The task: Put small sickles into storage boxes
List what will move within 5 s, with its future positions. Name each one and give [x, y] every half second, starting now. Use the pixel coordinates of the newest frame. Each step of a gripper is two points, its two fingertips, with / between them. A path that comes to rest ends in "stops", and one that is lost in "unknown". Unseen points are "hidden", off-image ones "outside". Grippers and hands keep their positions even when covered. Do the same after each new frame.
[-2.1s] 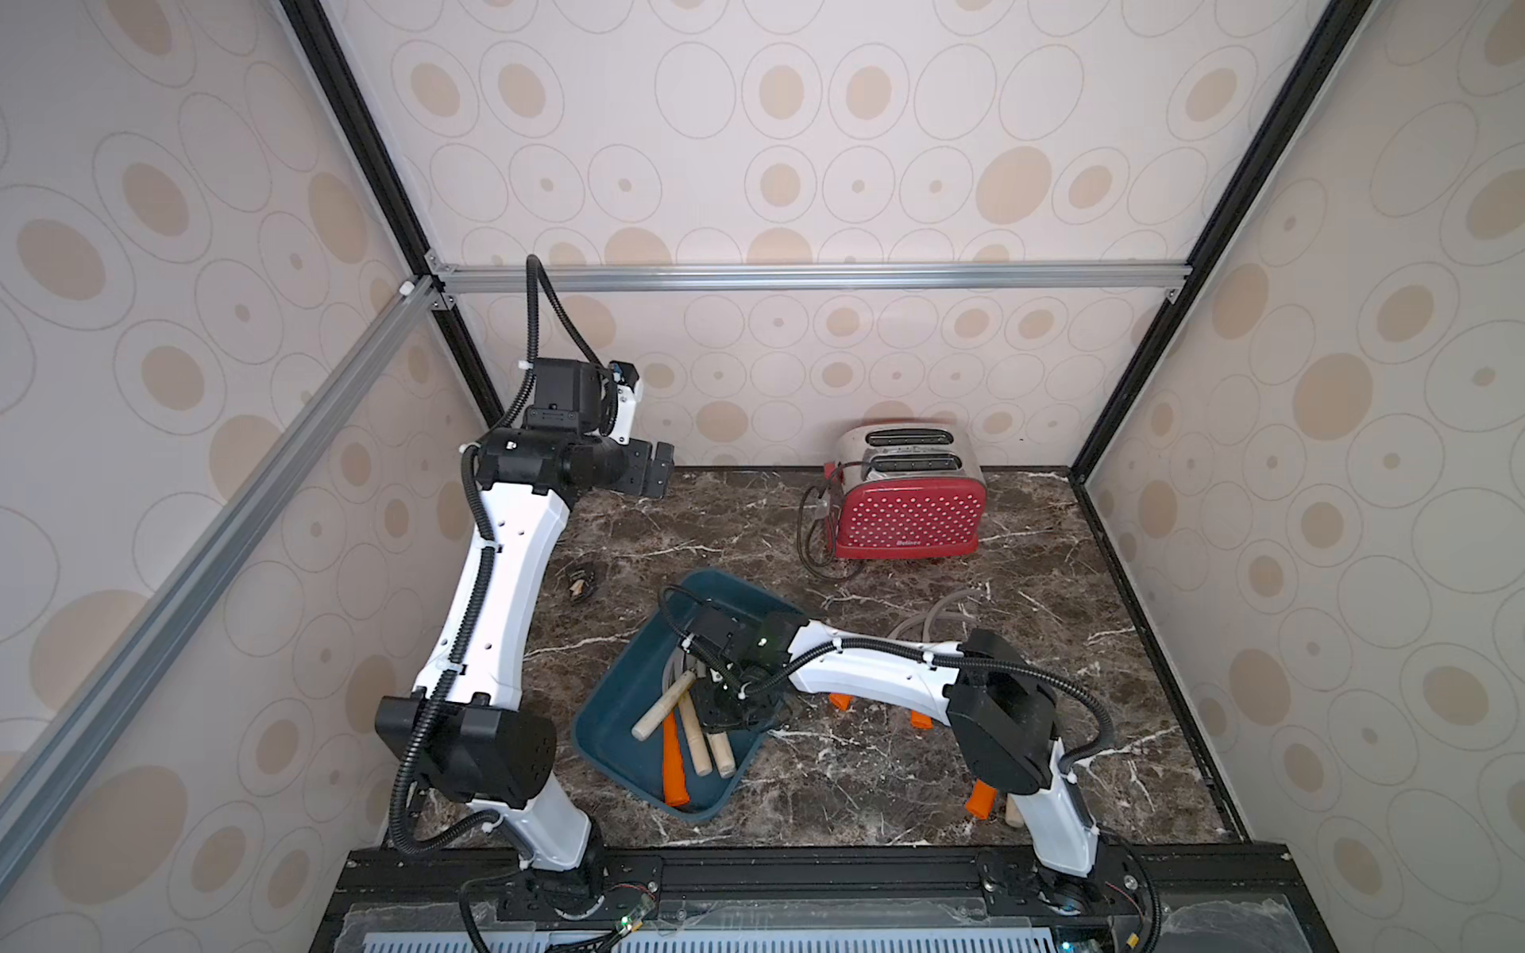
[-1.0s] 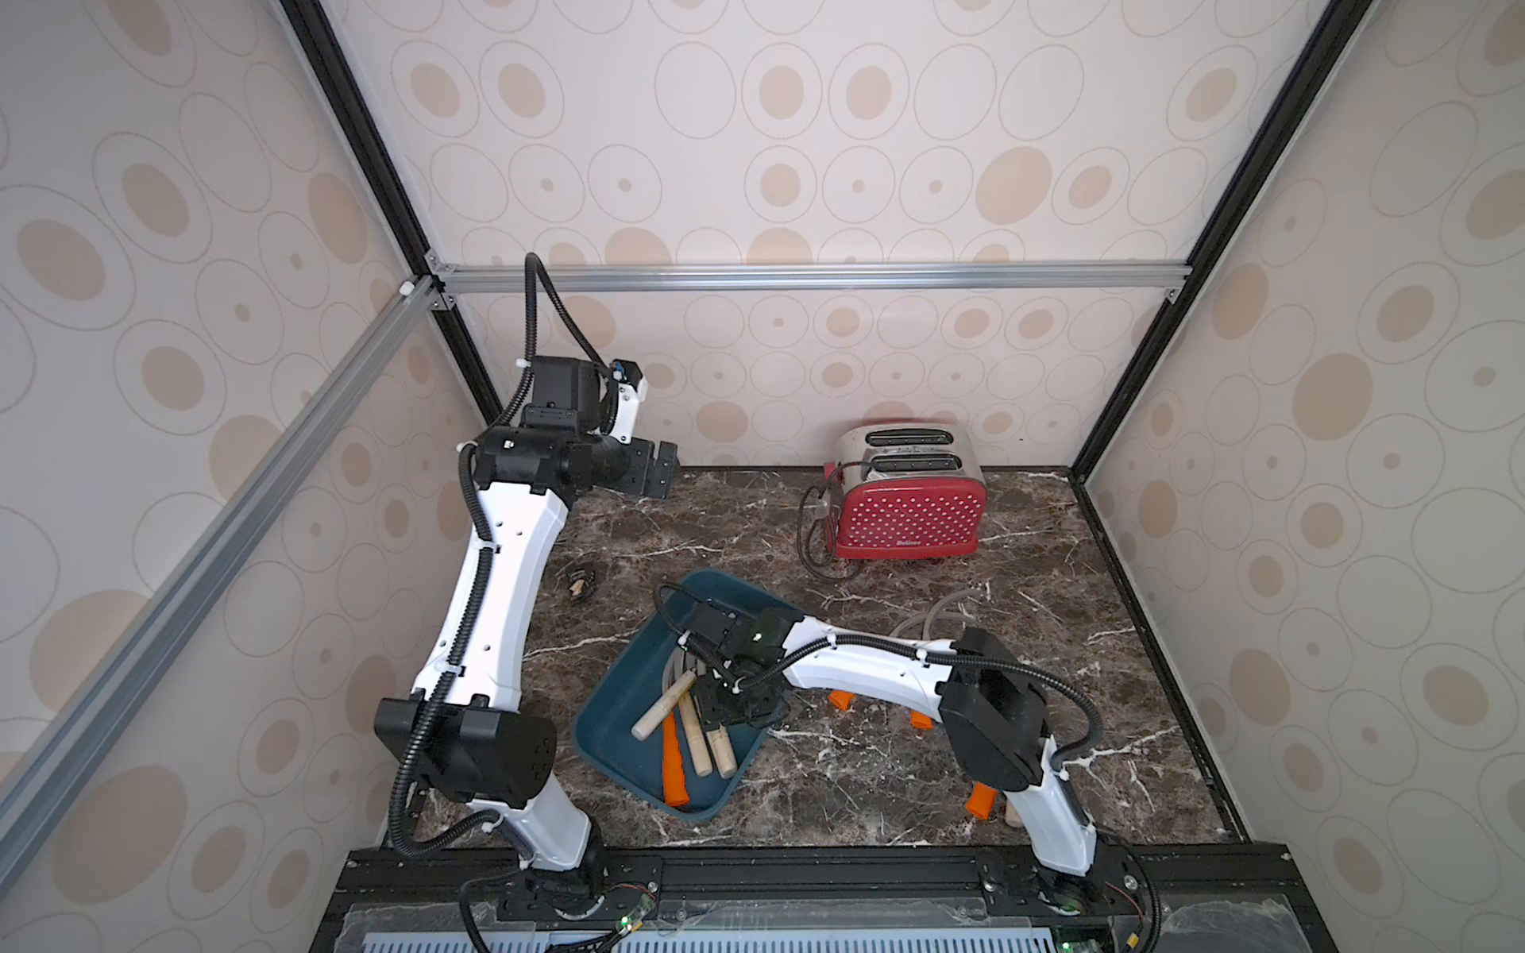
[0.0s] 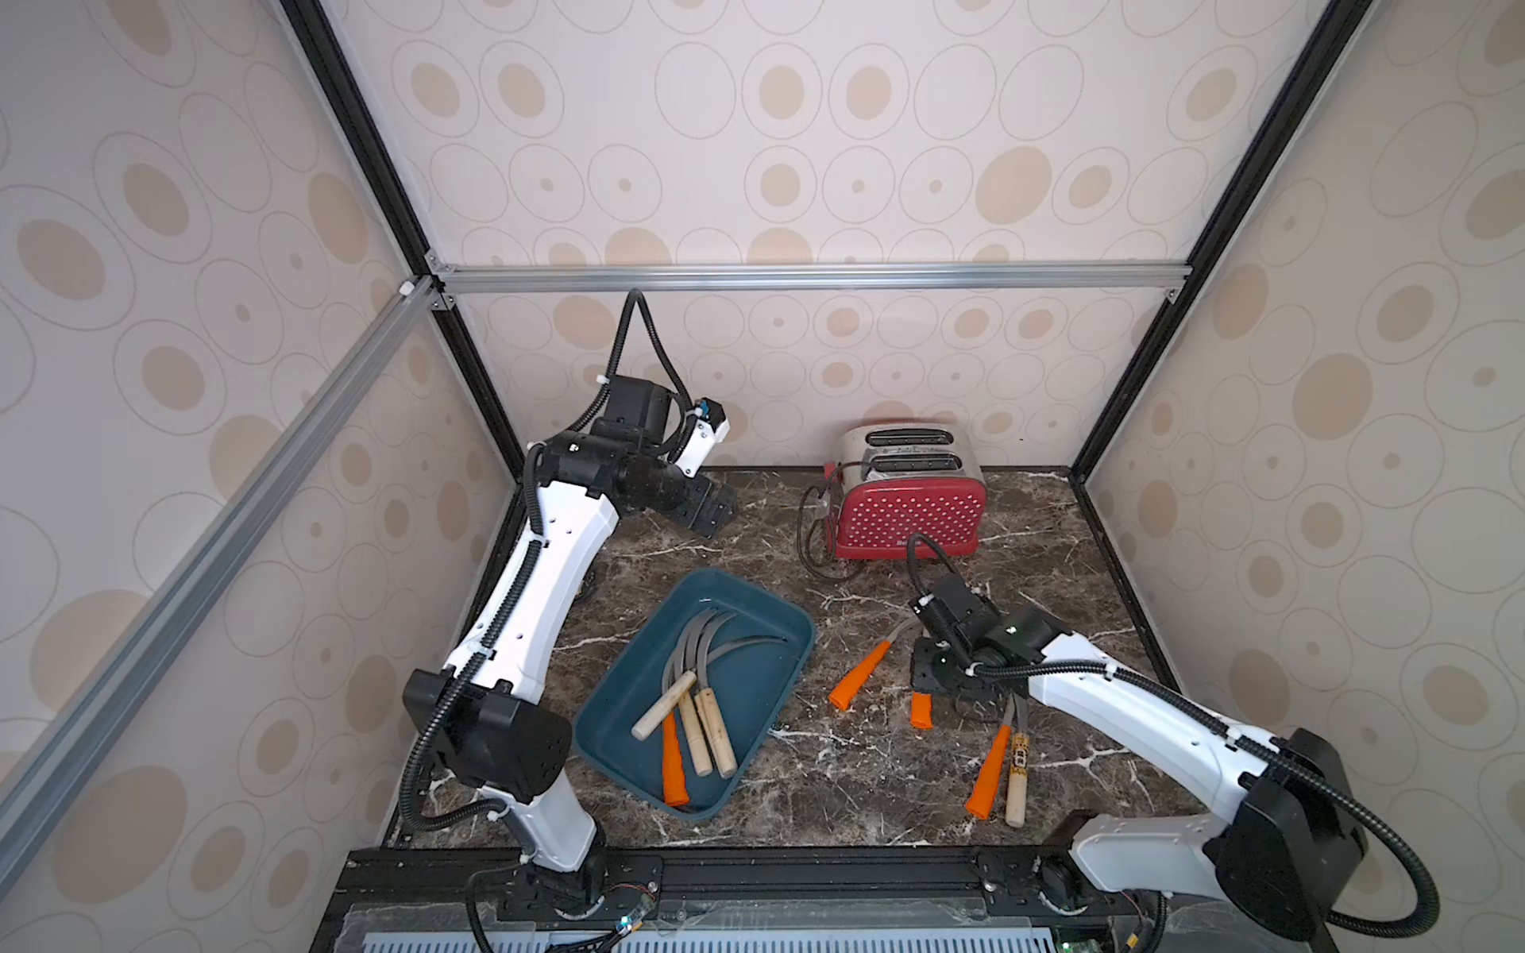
robot's left gripper: [682, 485]/[734, 511] [686, 509]/[736, 533] stops
robot's right gripper: [918, 672]/[940, 677] [932, 707]/[953, 713] [941, 704]/[963, 711] [939, 703]/[963, 712] [918, 692]/[943, 701] [911, 696]/[936, 704] [909, 704]/[934, 711] [910, 704]/[933, 711] [915, 707]/[932, 711] stops

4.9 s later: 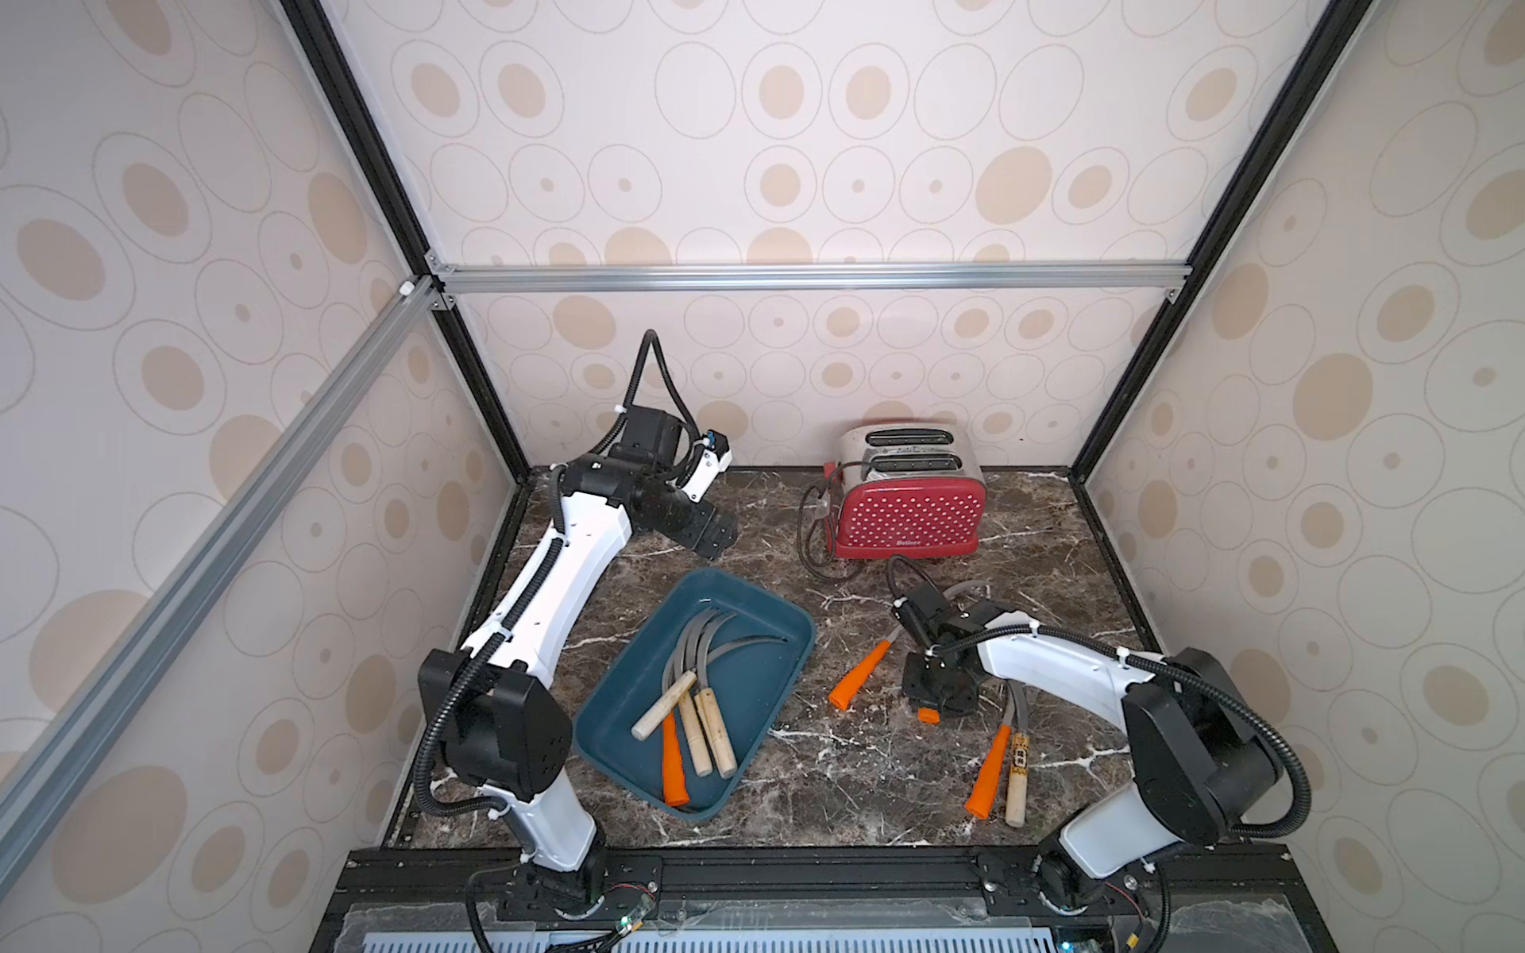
orange-handled sickle: [934, 653] [937, 648] [939, 646] [941, 646] [944, 643] [932, 619] [865, 588] [773, 612] [718, 646] [700, 680] [698, 692]
robot's left gripper: [686, 512]/[735, 537] [685, 512]/[735, 537] [685, 508]/[735, 532] [684, 506]/[735, 530] [684, 503]/[735, 528] [680, 491]/[733, 513] [633, 460]/[692, 468] [603, 464]/[664, 467] [578, 462]/[641, 463] stops
robot's right gripper: [921, 700]/[937, 704] [925, 696]/[941, 700] [925, 696]/[942, 700] [928, 695]/[945, 699] [932, 694]/[949, 698] [920, 677]/[937, 680] [861, 658]/[879, 659] [776, 682]/[793, 679] [725, 711]/[742, 707] [709, 747]/[726, 742] [707, 757]/[724, 752]

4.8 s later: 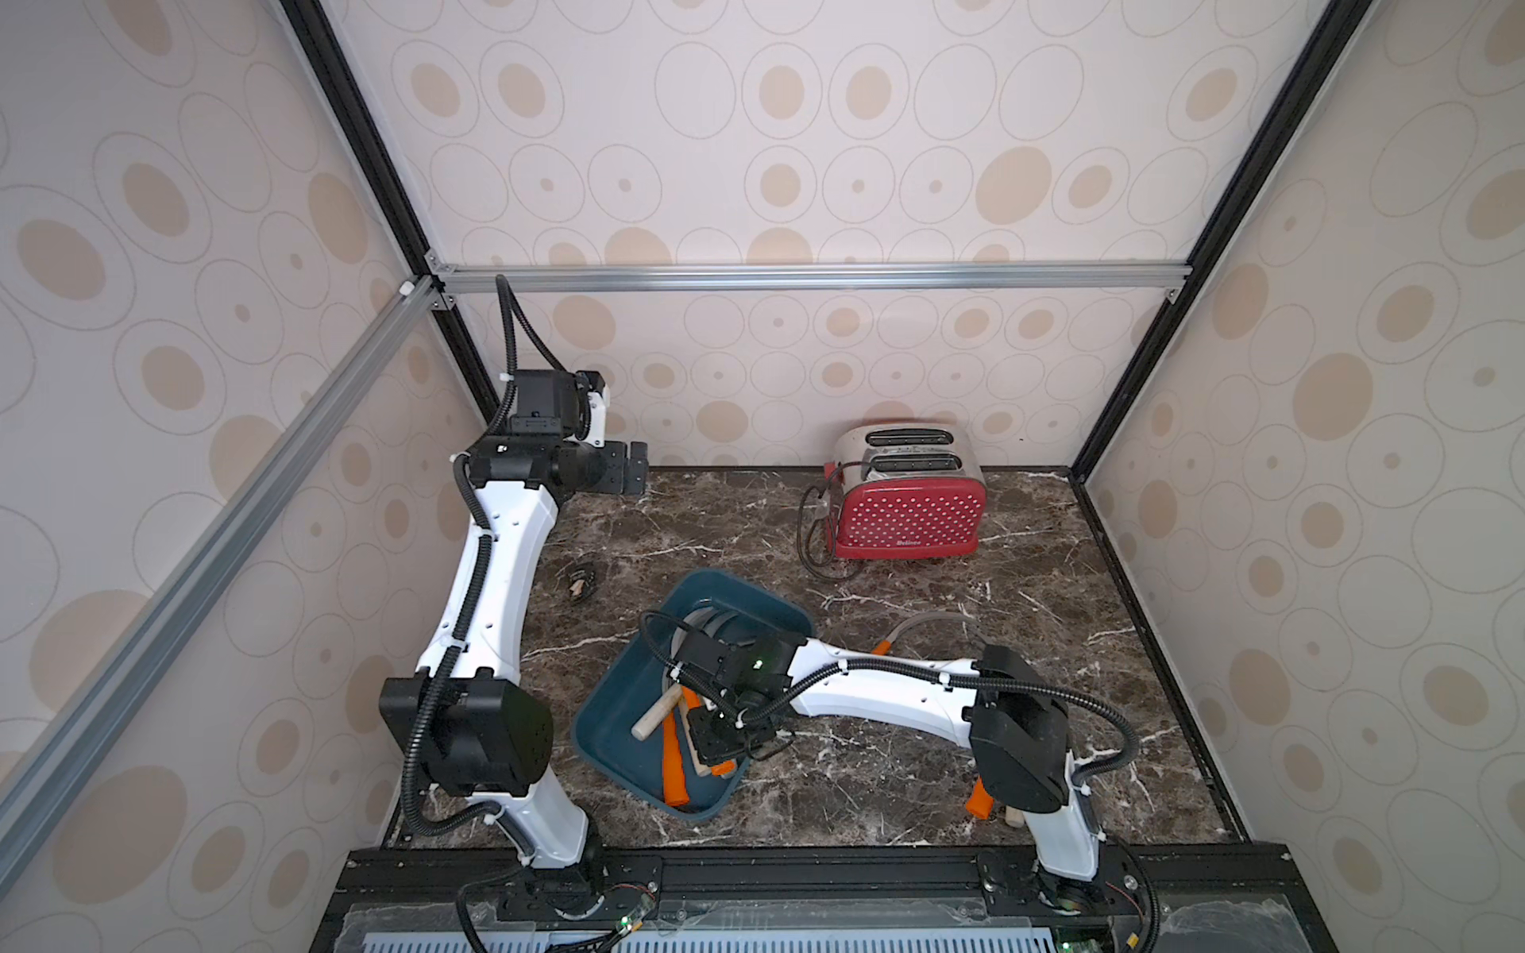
robot's left gripper: [582, 465]/[644, 466] [584, 466]/[646, 468] [585, 467]/[647, 469] [587, 464]/[648, 471] [631, 485]/[688, 506] [659, 497]/[710, 516] [680, 504]/[728, 525] stops
robot's right gripper: [707, 756]/[724, 751] [703, 758]/[720, 753] [693, 756]/[721, 748] [754, 708]/[780, 703] [907, 698]/[928, 703] [978, 725]/[1003, 739] [1007, 744]/[1031, 762] [1013, 759]/[1037, 778] [1009, 767]/[1033, 784] [999, 766]/[1018, 778] [993, 763]/[1010, 774]

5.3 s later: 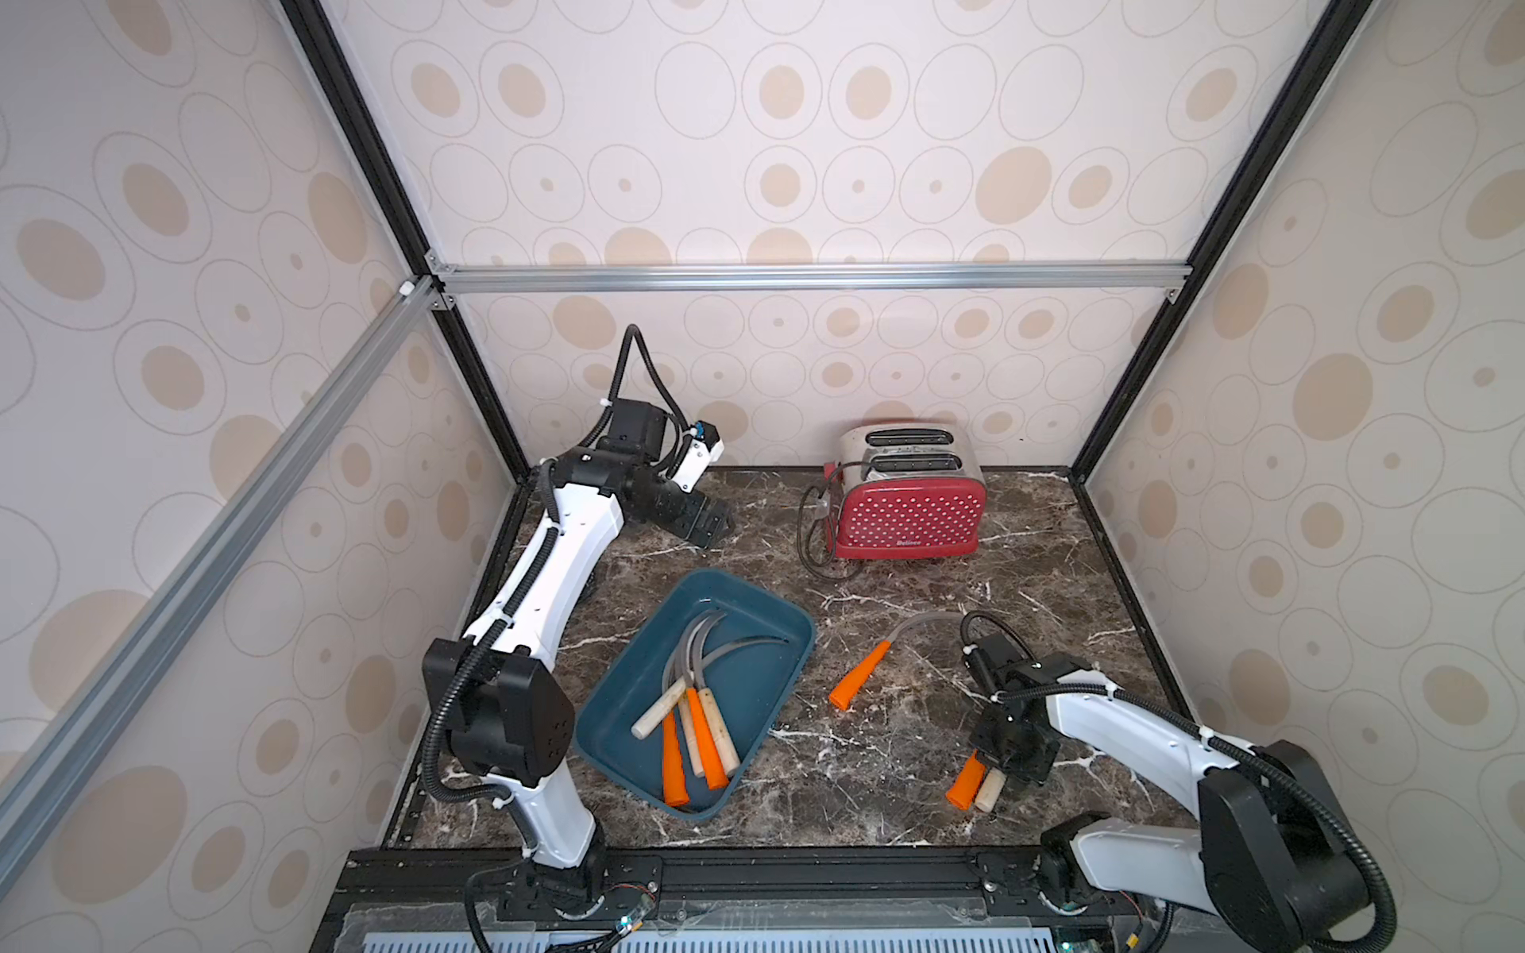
wooden-handled sickle: [1006, 727] [1006, 724] [1008, 696] [996, 674] [952, 643] [870, 623] [791, 627] [739, 641] [734, 653] [730, 665] [727, 675]
robot's left gripper: [685, 505]/[733, 527] [686, 506]/[734, 528] [686, 507]/[734, 528] [680, 504]/[729, 525] [655, 487]/[709, 501] [616, 475]/[675, 483] [600, 468]/[661, 476] stops
robot's right gripper: [993, 762]/[1009, 772] [994, 762]/[1008, 770] [998, 735]/[1010, 744] [981, 714]/[993, 722] [940, 677]/[952, 683] [868, 660]/[880, 663] [780, 672]/[792, 675] [738, 685]/[751, 687] [729, 704]/[742, 706] [729, 714]/[742, 716] [729, 719]/[742, 722]

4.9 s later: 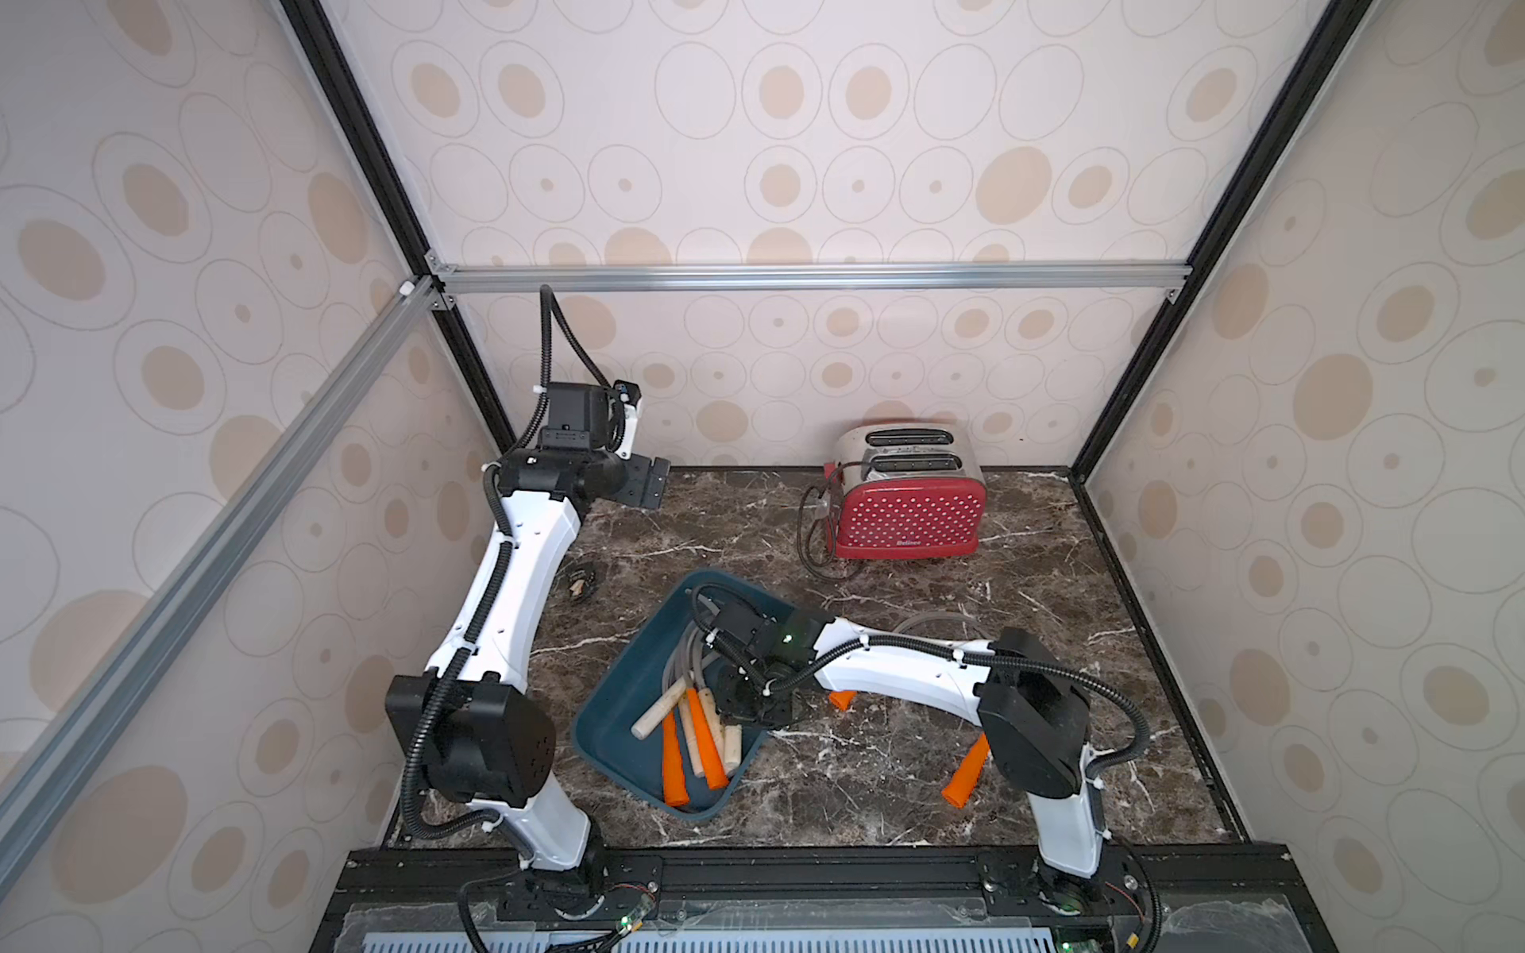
robot's left gripper: [599, 463]/[660, 477] [601, 464]/[662, 479] [602, 464]/[663, 479] [605, 470]/[665, 486] [613, 460]/[672, 477] [616, 457]/[675, 474] [627, 458]/[685, 476] [673, 476]/[724, 500] stops
robot's right gripper: [728, 719]/[741, 721] [728, 722]/[742, 724] [721, 717]/[742, 720] [740, 699]/[764, 699] [742, 681]/[767, 679] [773, 667]/[799, 665] [893, 682]/[919, 686] [948, 735]/[973, 745] [954, 745]/[978, 757] [951, 749]/[975, 763] [951, 758]/[978, 773]

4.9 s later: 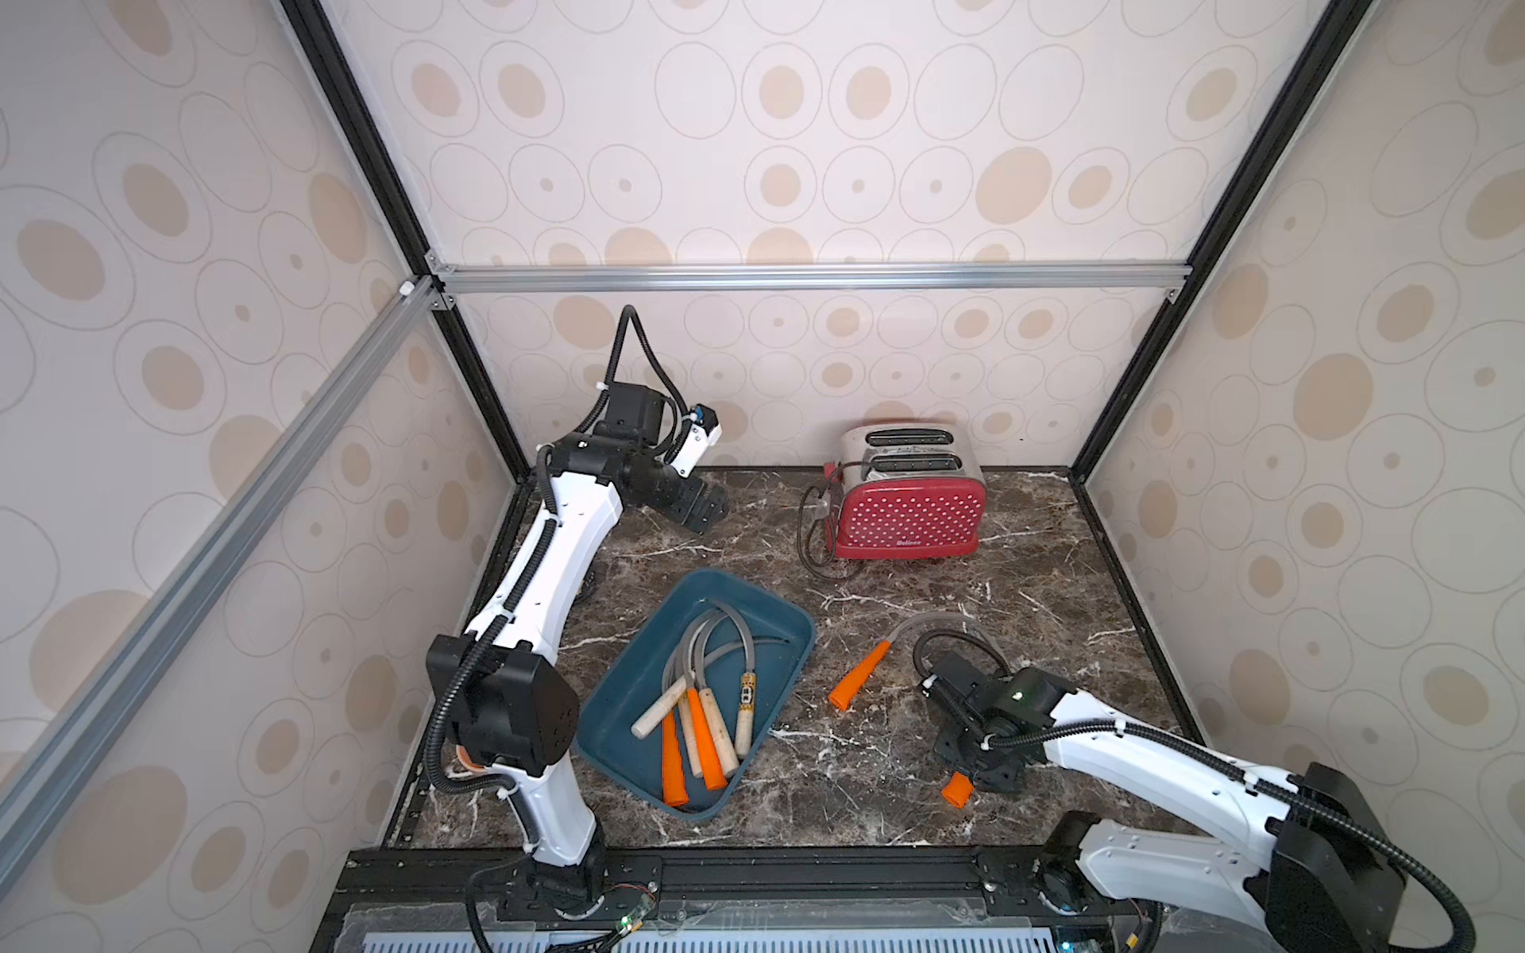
orange-handled sickle: [987, 724] [987, 724] [987, 724] [989, 724] [989, 724] [975, 709] [967, 702] [964, 694] [957, 674] [914, 631] [821, 616]
robot's left gripper: [677, 485]/[726, 510] [681, 488]/[729, 513] [681, 489]/[729, 513] [682, 490]/[729, 514] [682, 491]/[729, 515] [682, 491]/[729, 515] [682, 488]/[730, 512] [681, 480]/[729, 505] [675, 477]/[724, 501] [656, 475]/[709, 495] [616, 467]/[674, 481]
robot's right gripper: [951, 754]/[977, 768] [955, 767]/[983, 785] [953, 767]/[978, 784] [960, 773]/[975, 783] [958, 770]/[974, 781] [944, 754]/[958, 765] [938, 749]/[951, 760] [942, 738]/[953, 751] [935, 719]/[946, 731] [901, 685]/[913, 695] [806, 665]/[819, 671]

